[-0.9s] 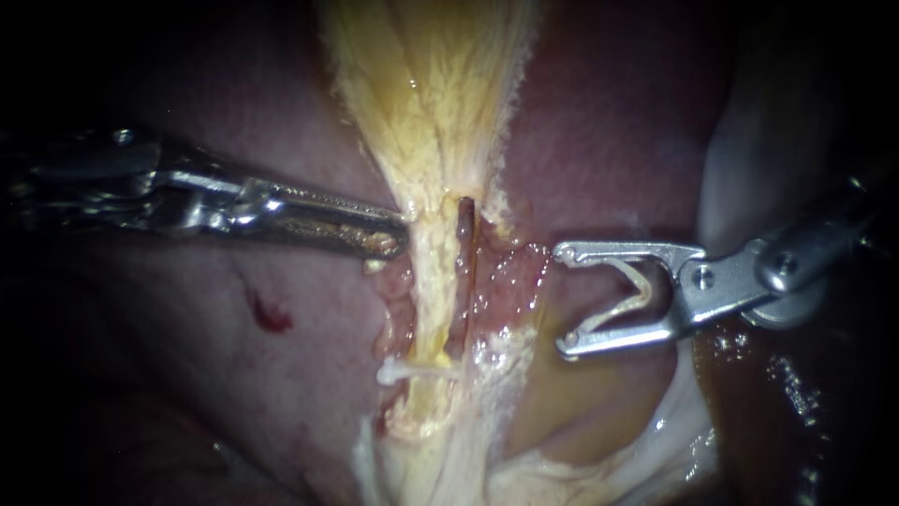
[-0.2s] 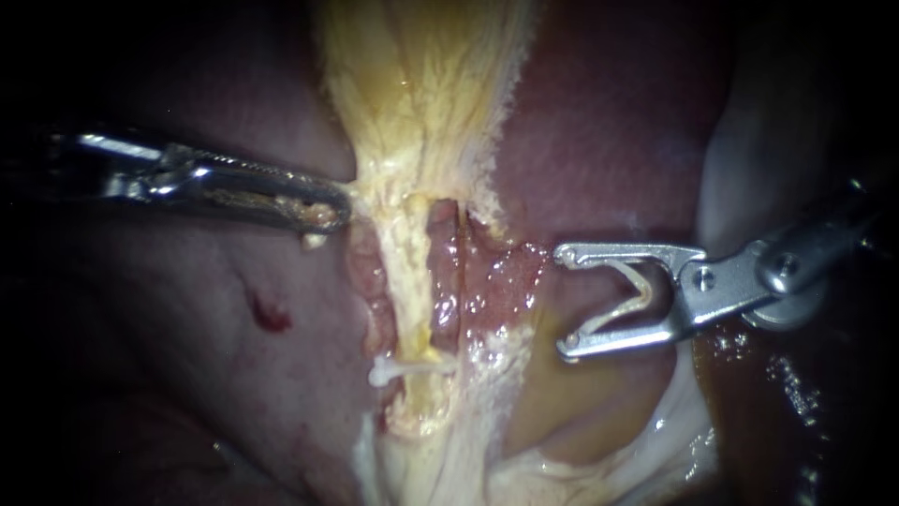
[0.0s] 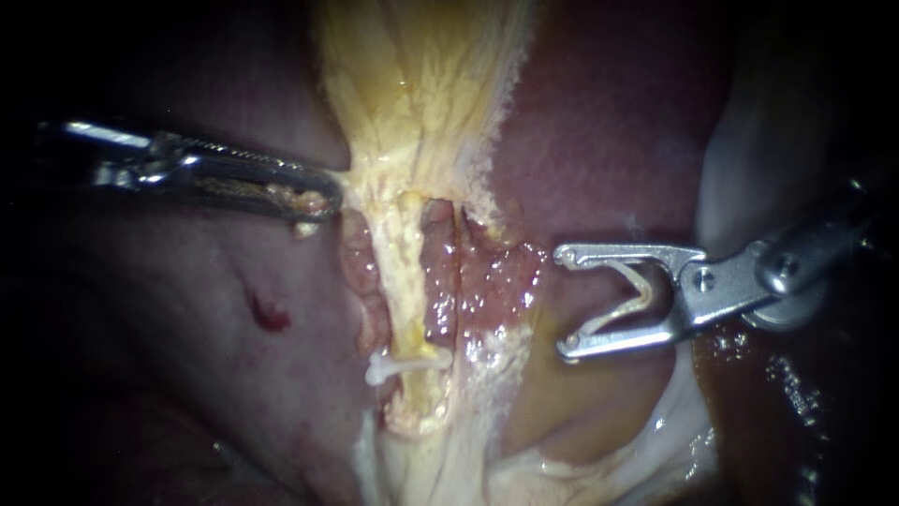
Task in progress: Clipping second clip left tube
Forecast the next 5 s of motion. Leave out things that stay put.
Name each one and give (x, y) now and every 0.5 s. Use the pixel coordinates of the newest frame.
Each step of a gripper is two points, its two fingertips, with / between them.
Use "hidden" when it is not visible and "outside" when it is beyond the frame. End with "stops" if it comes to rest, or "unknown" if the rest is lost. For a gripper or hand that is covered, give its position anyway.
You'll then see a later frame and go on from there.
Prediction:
white surgical clip: (612, 295) (580, 311) (490, 347) (475, 340) (459, 339) (441, 347) (402, 367) (392, 396) (386, 416) stops
white surgical clip: (407, 365) (405, 363) (405, 363) (405, 363) (405, 363) (405, 363) (395, 371) (386, 387) (381, 403) (384, 410) (388, 417)
pale yellow duct: (405, 306) (400, 304) (400, 304) (400, 304) (400, 304) (400, 304) (393, 309) (388, 323) (384, 333) stops
right gripper: (556, 256)/(560, 350) (524, 270)/(528, 365) (444, 308)/(442, 396) (431, 303)/(430, 387) (416, 305)/(416, 384) (399, 316)/(399, 392) (354, 333)/(362, 410) (340, 363)/(353, 441) (332, 382)/(350, 464) (331, 397)/(341, 446) (330, 412)/(333, 427)

